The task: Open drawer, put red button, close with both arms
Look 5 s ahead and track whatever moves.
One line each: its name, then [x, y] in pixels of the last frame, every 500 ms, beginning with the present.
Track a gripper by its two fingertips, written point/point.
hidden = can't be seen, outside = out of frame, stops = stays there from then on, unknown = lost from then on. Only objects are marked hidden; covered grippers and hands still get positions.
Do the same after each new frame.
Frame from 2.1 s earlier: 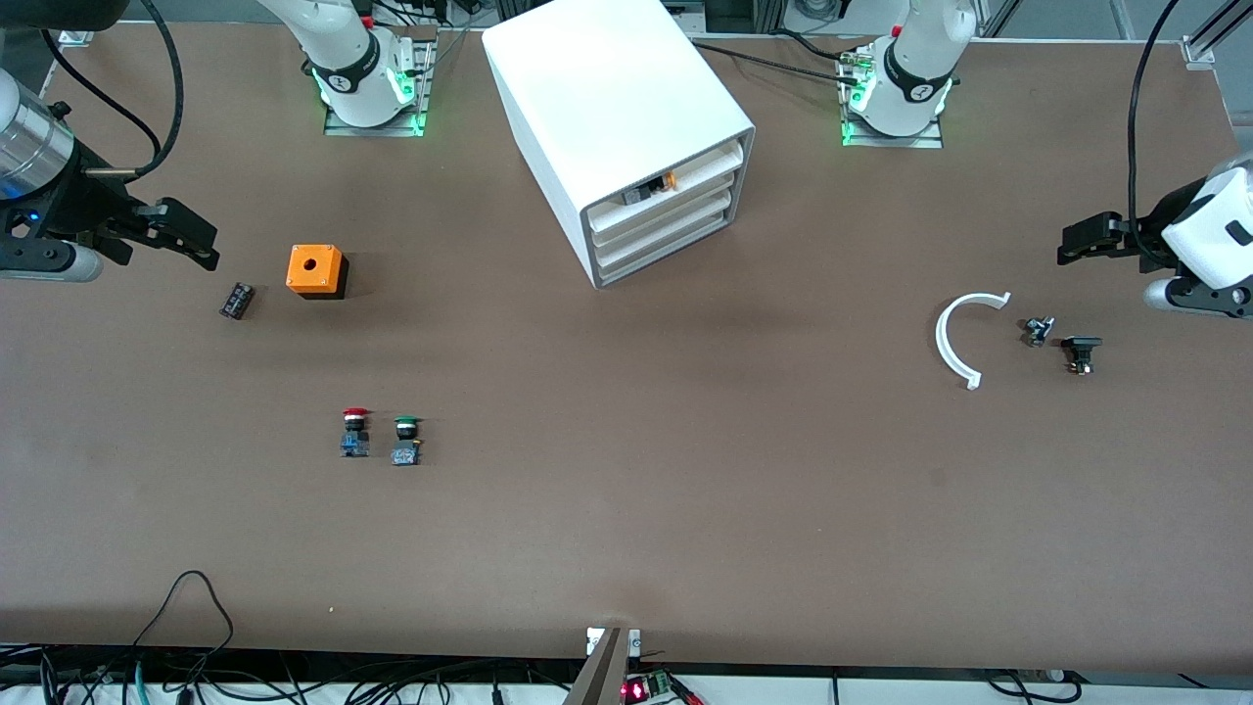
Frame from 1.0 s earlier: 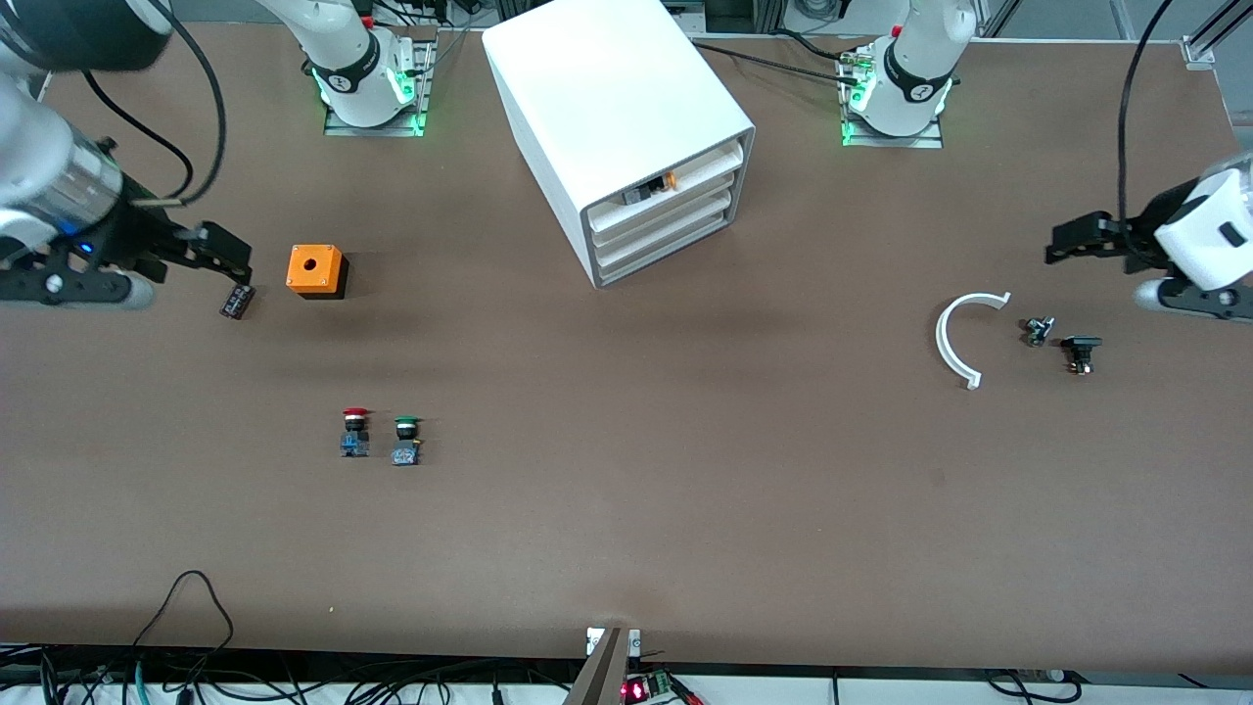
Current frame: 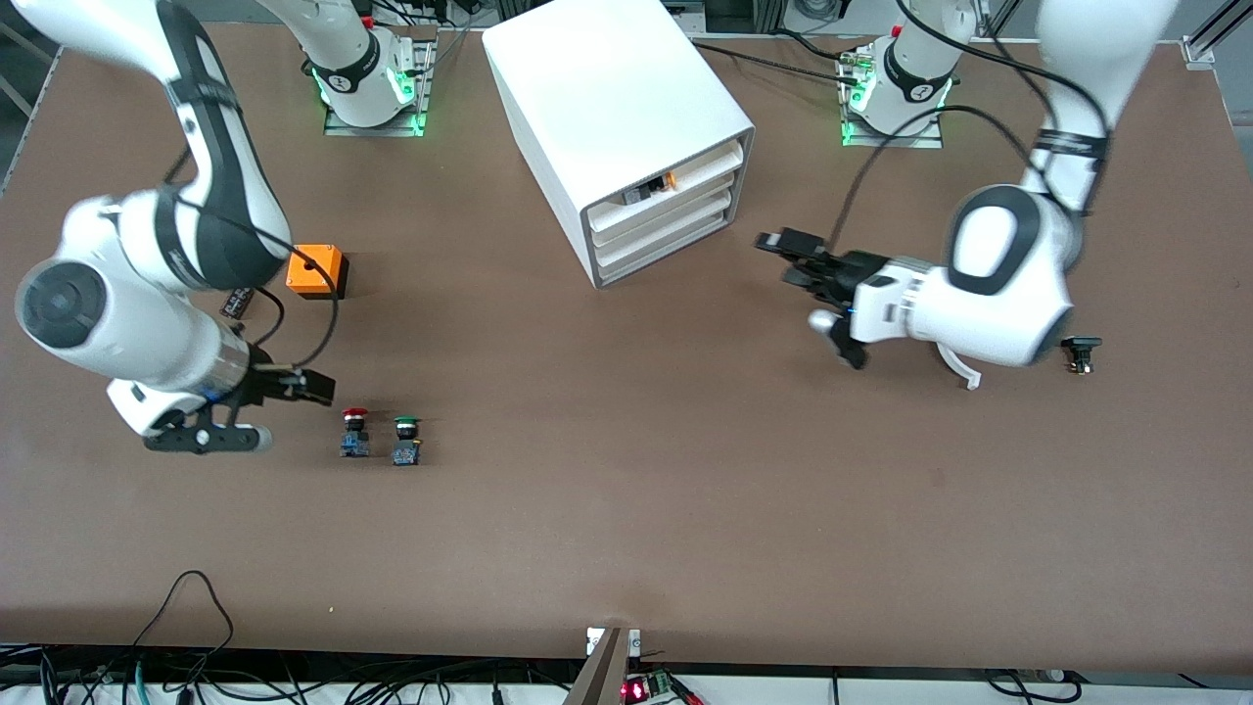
red push button: [354, 431] [354, 431] [354, 431] [354, 431] [352, 433] [345, 432] [346, 408] [399, 374] [479, 336] [554, 316] [629, 296]
white drawer: [634, 161] [634, 161] [634, 161] [634, 161] [639, 169] [652, 191] [669, 218] [677, 233] stops
robot's left gripper: [759, 241]/[784, 273] [702, 217]/[713, 247] [676, 208]/[678, 222] [663, 198]/[665, 210] [664, 204]/[664, 207] [682, 241]/[683, 244] [702, 274]/[702, 277] [709, 285]/[710, 297] [763, 304]/[773, 326] [831, 298]/[870, 318] [910, 299]/[978, 312]
robot's right gripper: [262, 399]/[324, 399] [299, 431]/[355, 431] [322, 450]/[374, 449] [339, 450]/[369, 449] [344, 452]/[363, 450] [332, 455]/[351, 454] [331, 427]/[352, 427] [378, 394]/[400, 400] [468, 347]/[488, 358] [587, 305]/[603, 321] [649, 295]/[661, 312]

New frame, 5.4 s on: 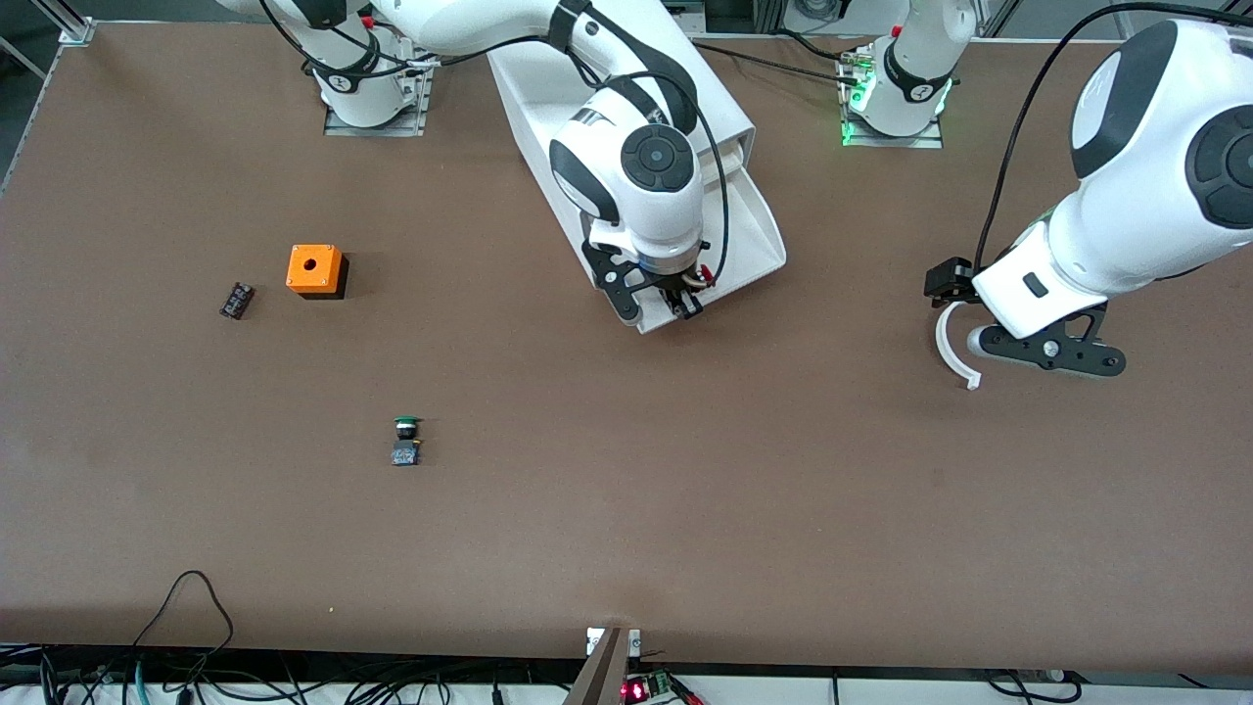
white drawer: [677, 233] [677, 233] [677, 233] [677, 233] [677, 233] [677, 233] [677, 233] [668, 218] [653, 193] [638, 167] [634, 161]
robot's left gripper: [937, 300]/[1013, 314] [938, 305]/[1015, 317] [944, 307]/[1021, 318] [945, 310]/[1021, 316] [909, 318]/[979, 320] [793, 346]/[851, 335] [716, 332]/[766, 314] [700, 303]/[751, 287] [676, 274]/[726, 259] [662, 252]/[712, 237] [652, 234]/[701, 219]
robot's right gripper: [665, 291]/[676, 308] [677, 281]/[686, 300] [657, 287]/[680, 336] [563, 343]/[596, 394] [412, 389]/[460, 428] [292, 404]/[351, 425] [188, 356]/[258, 366] [135, 283]/[212, 289] [130, 269]/[207, 275] [116, 266]/[196, 272] [112, 268]/[192, 273]

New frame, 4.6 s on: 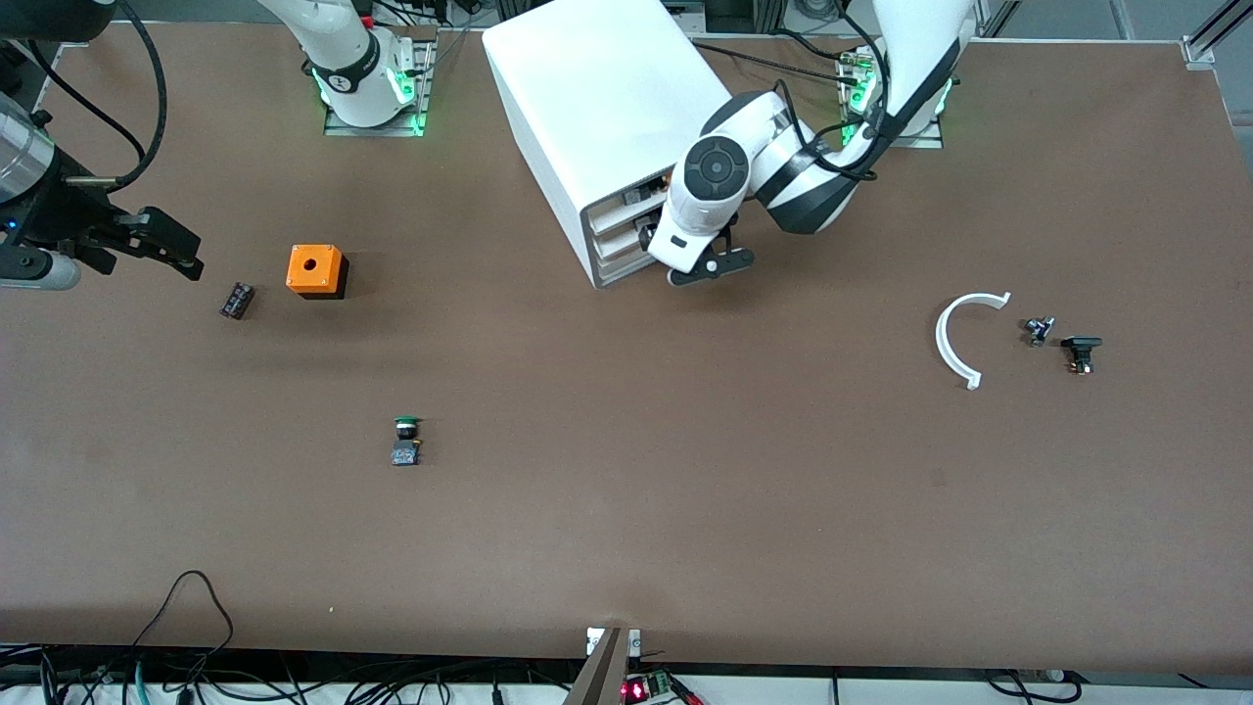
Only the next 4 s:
robot's left gripper: [658, 244]/[708, 230] [652, 234]/[701, 219] [656, 263]/[708, 249] [772, 313]/[837, 310] [882, 317]/[957, 324] [982, 294]/[1061, 305] [1016, 269]/[1093, 275] [1006, 256]/[1085, 265] [1009, 256]/[1088, 264]

